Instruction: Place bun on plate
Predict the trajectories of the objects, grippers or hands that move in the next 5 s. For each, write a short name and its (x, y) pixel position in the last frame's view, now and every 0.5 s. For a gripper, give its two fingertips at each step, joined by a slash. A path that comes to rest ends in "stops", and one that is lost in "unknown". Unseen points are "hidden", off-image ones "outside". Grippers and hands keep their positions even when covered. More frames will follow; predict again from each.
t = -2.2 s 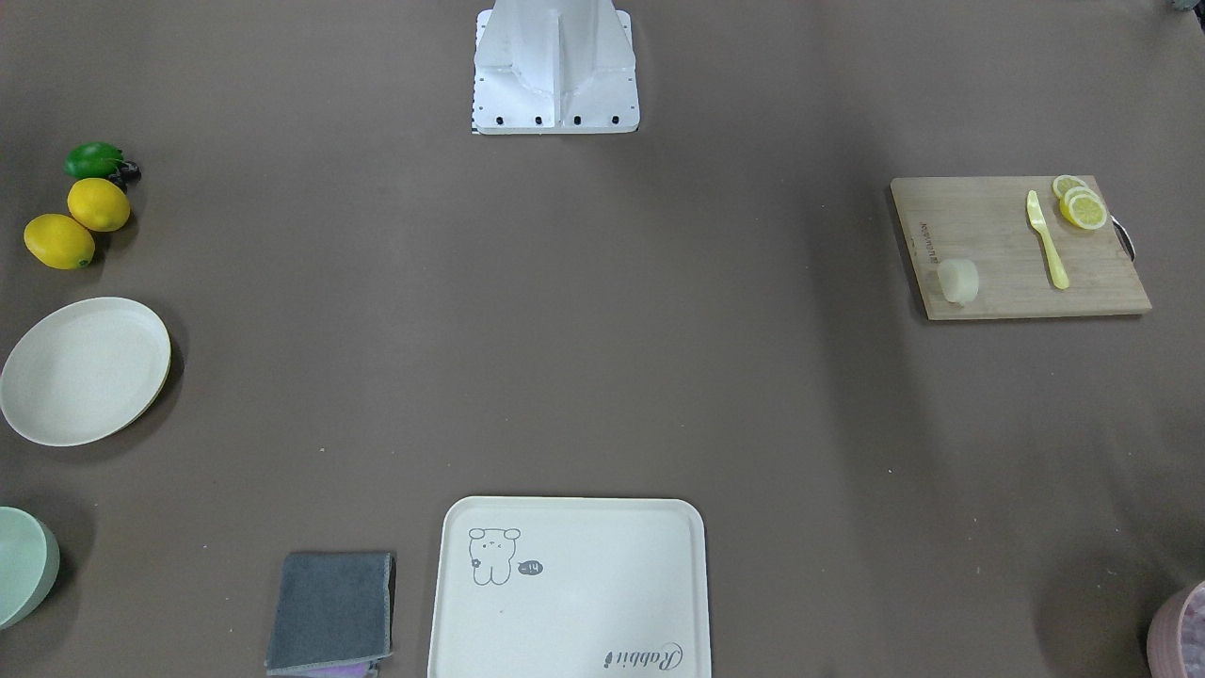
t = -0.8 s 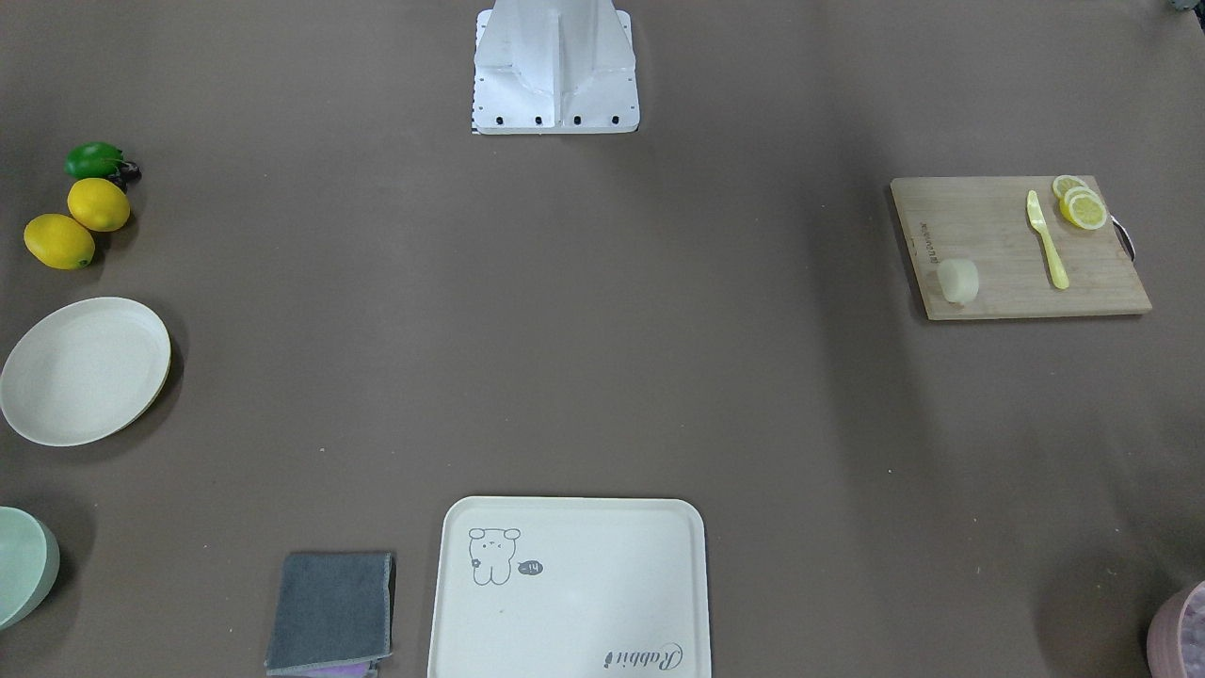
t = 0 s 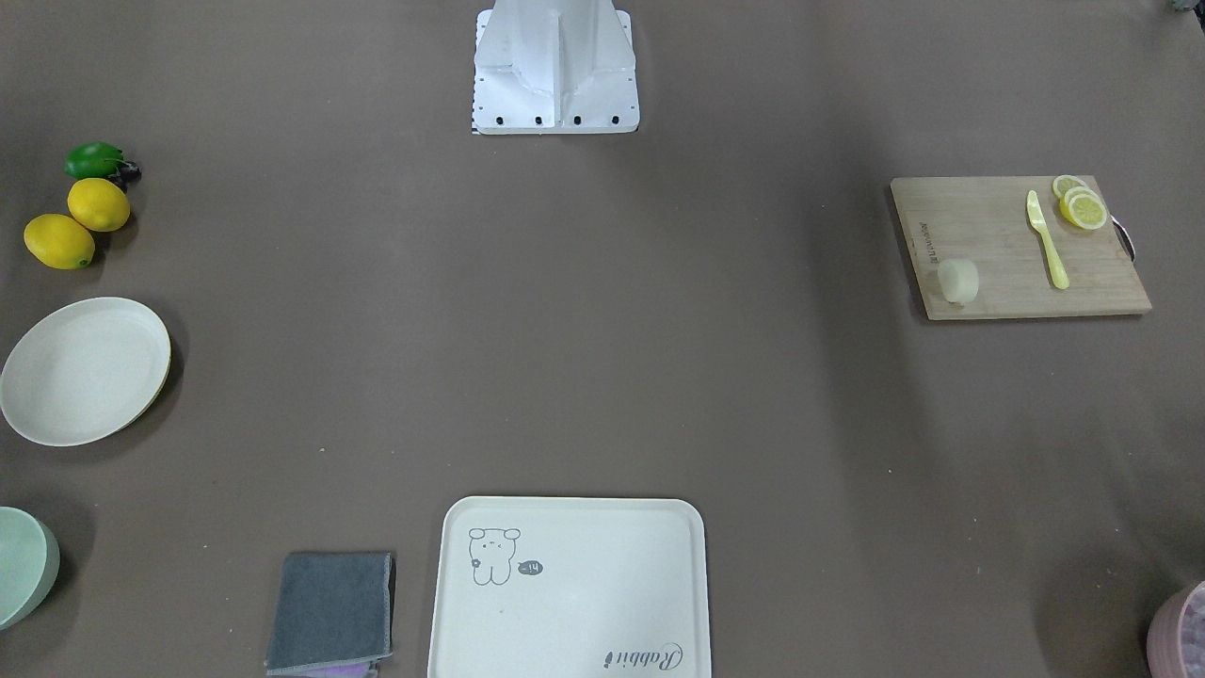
round cream plate: (85, 371) (85, 371) (85, 371) (85, 371) (85, 371) (85, 371) (85, 371) (85, 371) (85, 371) (85, 371) (122, 383)
robot's right gripper: outside outside outside outside outside outside outside (36, 359)/outside (38, 363)/outside (23, 370)/(8, 371) (46, 372)/(42, 372)

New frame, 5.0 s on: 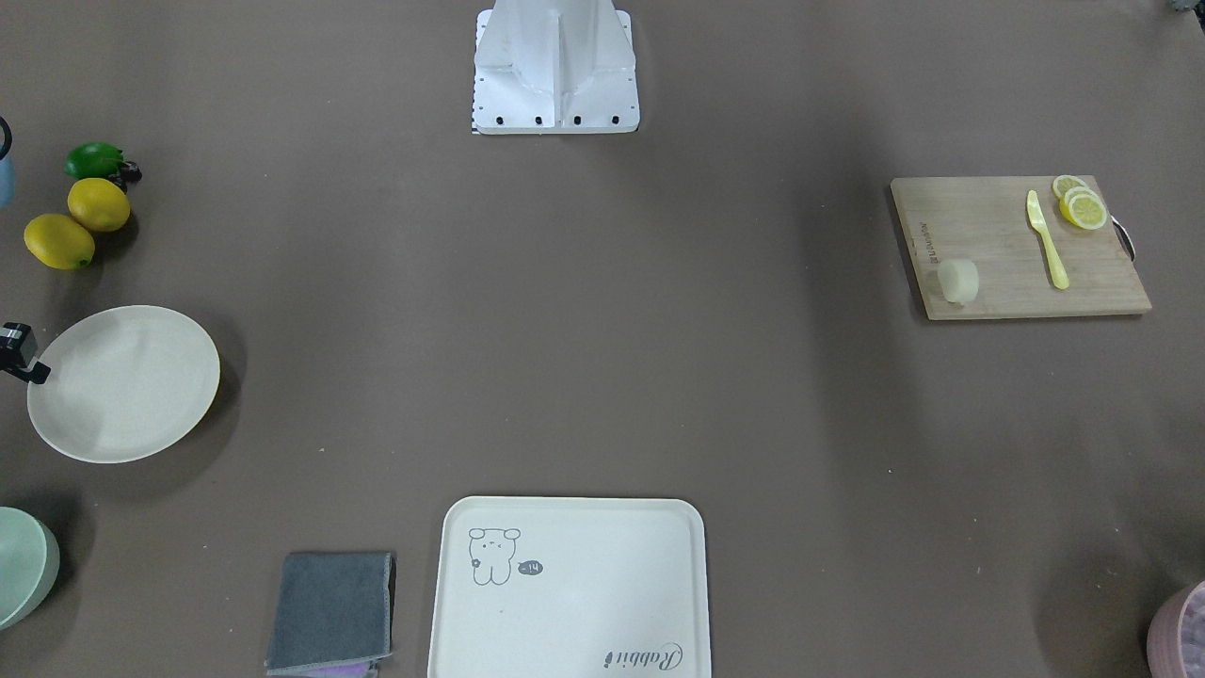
round cream plate: (124, 384) (256, 363) (369, 343) (451, 323) (534, 303) (566, 292) stops
robot's left gripper: outside outside outside (1131, 288)/(1071, 285) (1016, 301)/(958, 298) (991, 298)/(934, 296) (983, 300)/(925, 298) (990, 289)/(932, 286) (1000, 275)/(941, 271) (987, 277)/(938, 273) (969, 280)/(946, 278)
robot's right gripper: (47, 371)/(43, 371) (146, 366)/(144, 366) (320, 331)/(317, 331) (428, 286)/(425, 286) (485, 279)/(482, 279) (503, 274)/(500, 274) (501, 276)/(498, 276) (515, 279)/(474, 276) (518, 278)/(459, 273) (511, 279)/(451, 275) (461, 297)/(400, 289)

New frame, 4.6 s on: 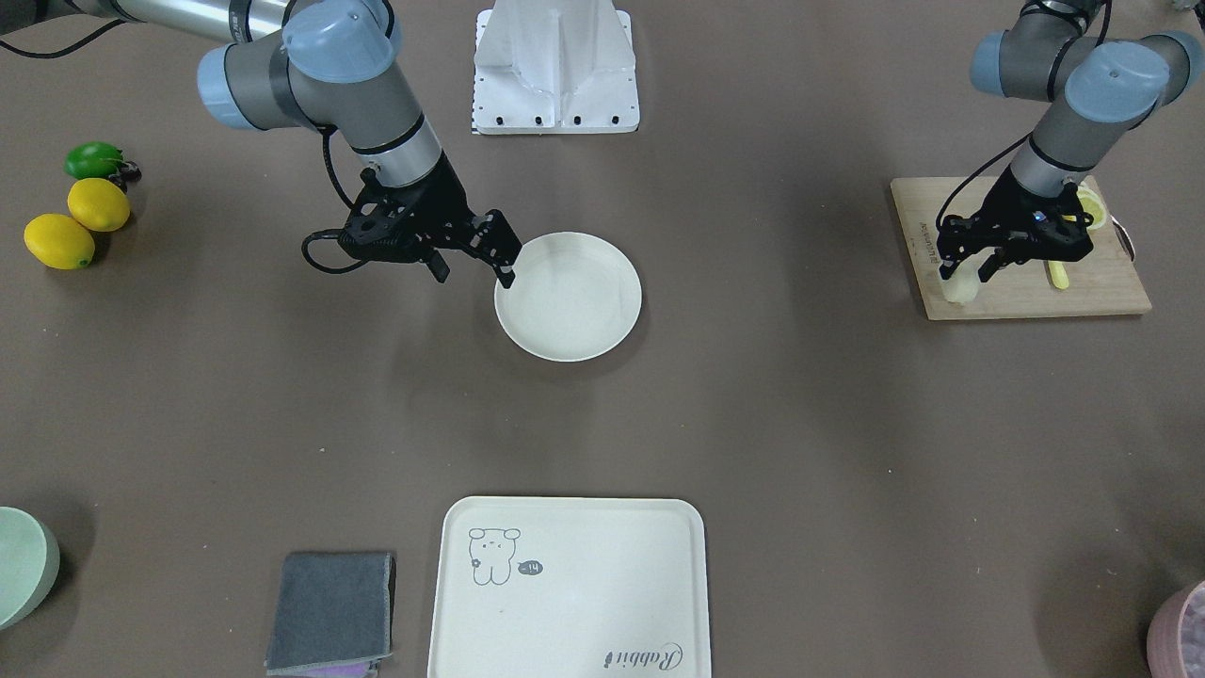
small white bun: (958, 281) (960, 282) (949, 290) (931, 302) (858, 318) (752, 303) (641, 272) (598, 270) (579, 279) (570, 284) (569, 286)
robot's left gripper: (980, 278)/(941, 275) (969, 280)/(946, 278) (963, 280)/(940, 278) (946, 294)/(926, 292) (880, 322)/(858, 321) (731, 296)/(709, 296) (636, 265)/(615, 265) (593, 262)/(572, 262) (583, 279)/(562, 279) (583, 281)/(554, 282) (588, 278)/(544, 278)
robot's right gripper: (506, 281)/(446, 276) (427, 304)/(364, 296) (218, 328)/(136, 325) outside outside outside outside stops

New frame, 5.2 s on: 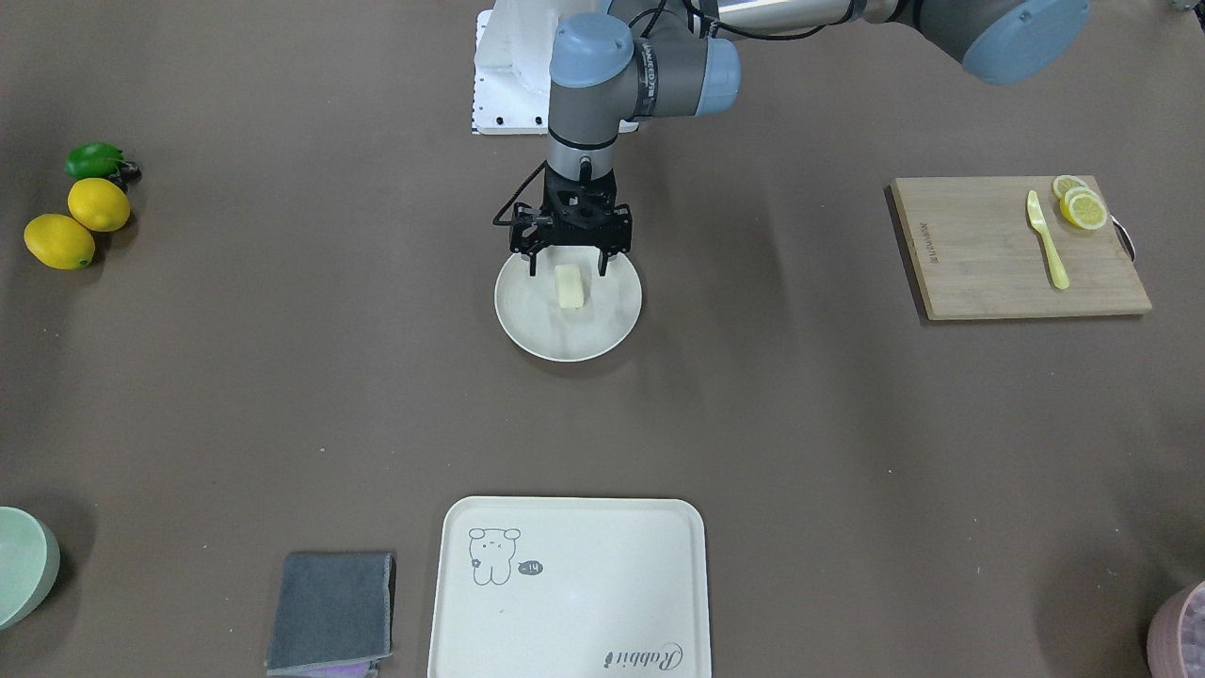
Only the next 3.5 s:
robot's left gripper: (598, 273)/(535, 273) (678, 308)/(608, 307) (884, 357)/(804, 355) (1143, 363)/(1053, 359) outside outside stops

